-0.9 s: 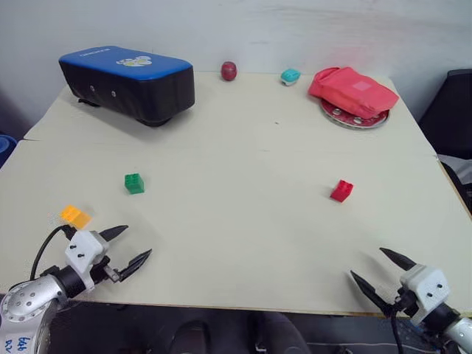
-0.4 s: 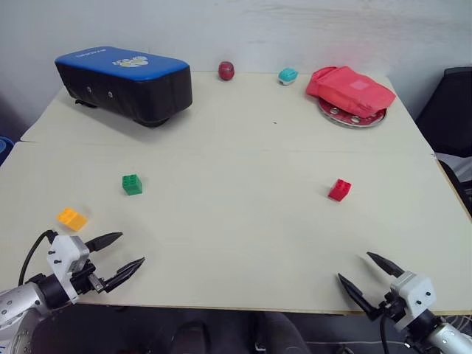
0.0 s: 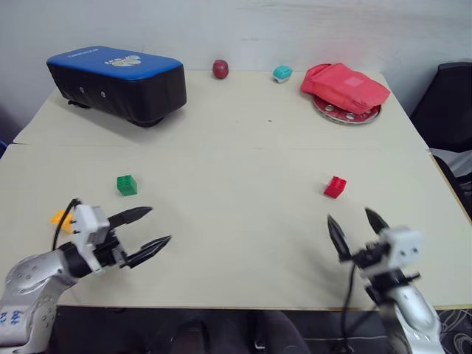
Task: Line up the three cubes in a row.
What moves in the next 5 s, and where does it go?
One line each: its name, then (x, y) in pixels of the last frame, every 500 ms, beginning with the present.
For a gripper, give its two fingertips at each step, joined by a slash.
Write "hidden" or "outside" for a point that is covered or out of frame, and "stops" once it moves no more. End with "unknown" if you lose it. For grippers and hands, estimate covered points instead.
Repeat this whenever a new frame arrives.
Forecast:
red toy brick: (335, 187) (331, 184) (333, 182) (309, 206) (285, 230) (265, 250) (268, 250) (272, 251) stops
green toy brick: (127, 185) (122, 185) (118, 187) (119, 187) (120, 186) (120, 186) (125, 185) (131, 183) (131, 184) (138, 181) (191, 233)
orange toy brick: (66, 221) (61, 223) (56, 226) (57, 226) (58, 225) (58, 225) (63, 221) (71, 218) (69, 218) (72, 216) (75, 215)
left gripper: (153, 208)/(172, 236) (174, 203)/(190, 233) (176, 204)/(192, 234) (171, 208)/(187, 239) (167, 213)/(183, 244) (159, 218)/(175, 249) (64, 254)/(98, 266) (73, 203)/(110, 204) (109, 177)/(139, 174) (127, 176)/(146, 174) (193, 222)/(197, 239)
right gripper: (366, 208)/(328, 215) (350, 171)/(318, 169) (342, 177)/(326, 179) (312, 198)/(302, 208) (282, 219)/(279, 237) (258, 232)/(261, 264) (295, 205)/(291, 244) (309, 200)/(302, 238) (309, 202)/(302, 241) (310, 202)/(302, 240) (323, 223)/(319, 266)

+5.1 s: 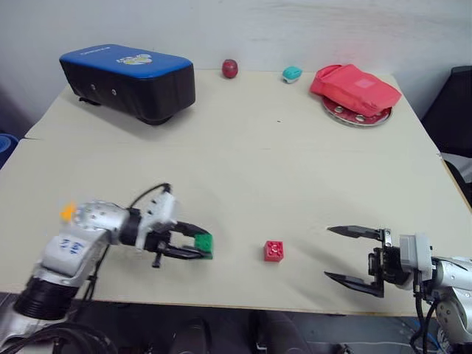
green toy brick: (204, 246) (226, 251) (231, 248) stops
orange toy brick: (75, 215) (73, 217) (73, 217) (70, 219) (71, 217) (71, 217) (70, 213) (101, 217) (163, 238) (176, 247) (181, 251)
left gripper: (209, 234)/(209, 255) (232, 242)/(231, 260) (226, 235)/(226, 260) (162, 230)/(173, 252) (49, 228)/(83, 224) (30, 217)/(64, 200) (58, 213)/(79, 203) (97, 214)/(109, 216) (168, 228)/(170, 250) (182, 237)/(181, 264) (189, 240)/(184, 275)
right gripper: (327, 229)/(324, 272) (324, 232)/(319, 276) (323, 232)/(318, 275) (320, 234)/(316, 275) (313, 229)/(310, 269) (307, 227)/(305, 267) (303, 227)/(302, 268) (304, 225)/(301, 266) (309, 222)/(303, 264) (313, 221)/(305, 263) (313, 220)/(305, 262)

